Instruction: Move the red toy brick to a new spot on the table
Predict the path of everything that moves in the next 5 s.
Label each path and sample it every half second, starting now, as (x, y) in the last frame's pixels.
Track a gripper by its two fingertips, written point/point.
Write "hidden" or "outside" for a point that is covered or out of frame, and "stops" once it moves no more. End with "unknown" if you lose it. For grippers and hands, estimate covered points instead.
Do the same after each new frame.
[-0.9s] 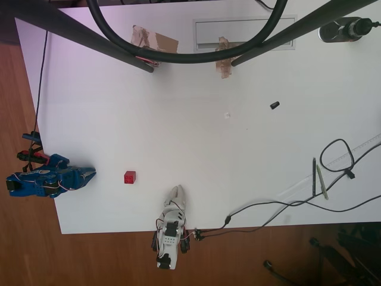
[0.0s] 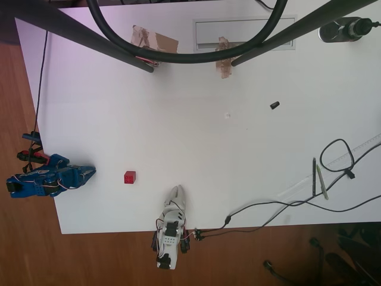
red toy brick: (130, 177) (130, 177) (130, 177) (130, 177) (130, 177) (130, 177) (130, 177) (131, 177) (136, 173) (147, 167) (154, 159)
gripper: (96, 168)/(96, 168) (96, 168)/(96, 168) (96, 168)/(96, 168) (101, 171)/(101, 170) (116, 179)/(115, 169) (126, 187)/(127, 175) (129, 185)/(130, 173) (133, 185)/(134, 179) (139, 180)/(140, 174) (152, 172)/(153, 168) (159, 164)/(161, 159)

